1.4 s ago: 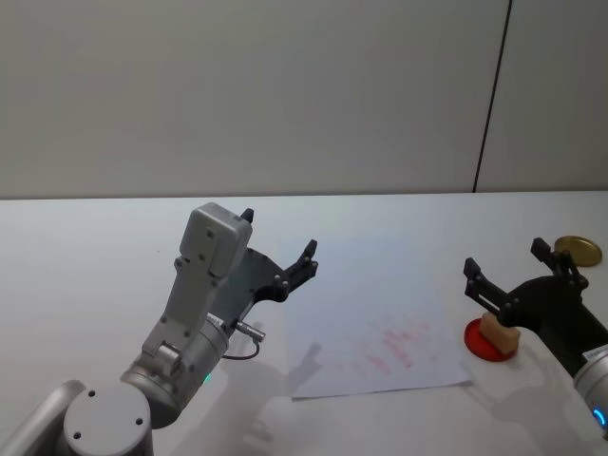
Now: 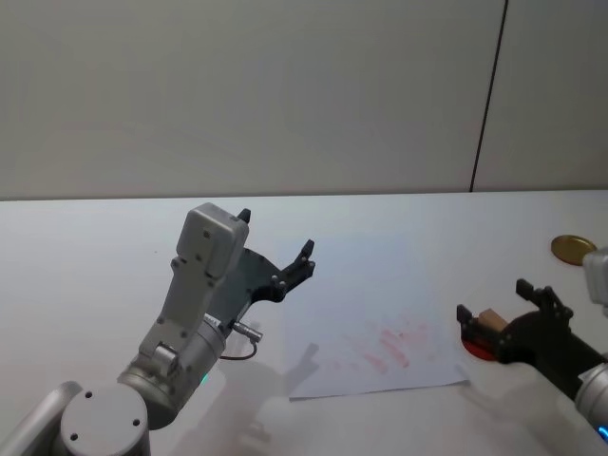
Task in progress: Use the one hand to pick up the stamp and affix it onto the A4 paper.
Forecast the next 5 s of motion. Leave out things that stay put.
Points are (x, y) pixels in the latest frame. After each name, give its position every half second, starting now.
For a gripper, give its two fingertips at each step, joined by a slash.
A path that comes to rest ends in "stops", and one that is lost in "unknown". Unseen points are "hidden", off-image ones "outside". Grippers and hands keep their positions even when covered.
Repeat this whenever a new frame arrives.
wooden block stamp: (500, 333) (500, 333) (500, 333) (500, 333) (500, 333) (498, 331) (494, 320) (468, 307) (419, 314) (389, 325) (377, 338)
robot's right gripper: (456, 324)/(509, 299) (470, 357)/(522, 328) (478, 367)/(529, 339) (478, 364)/(527, 338) (478, 361)/(521, 340) (481, 349)/(502, 338) (486, 332)/(497, 325) (459, 318)/(470, 311) (408, 325)/(418, 317) (379, 339)/(388, 331) (367, 351)/(377, 343)

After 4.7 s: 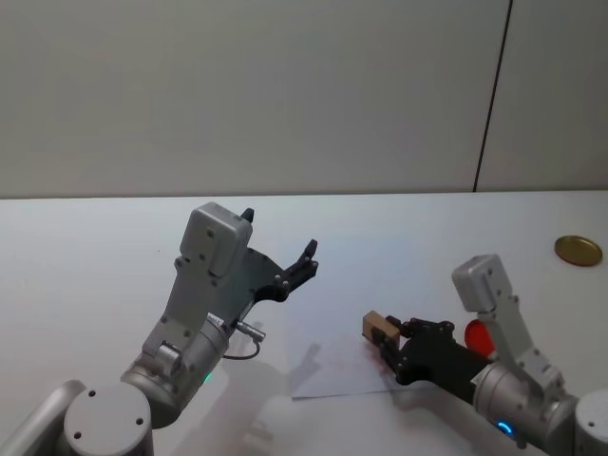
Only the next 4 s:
wooden block stamp: (381, 332) (374, 343) (374, 344) (384, 329) (413, 298) (458, 299) (485, 317) (490, 324) (496, 331)
robot's right gripper: (372, 344)/(382, 337) (366, 355)/(376, 347) (366, 360)/(375, 352) (370, 350)/(380, 343) (406, 309)/(416, 302) (452, 314)/(463, 307) (478, 332)/(489, 325) (484, 341)/(495, 335) (474, 346)/(503, 331)

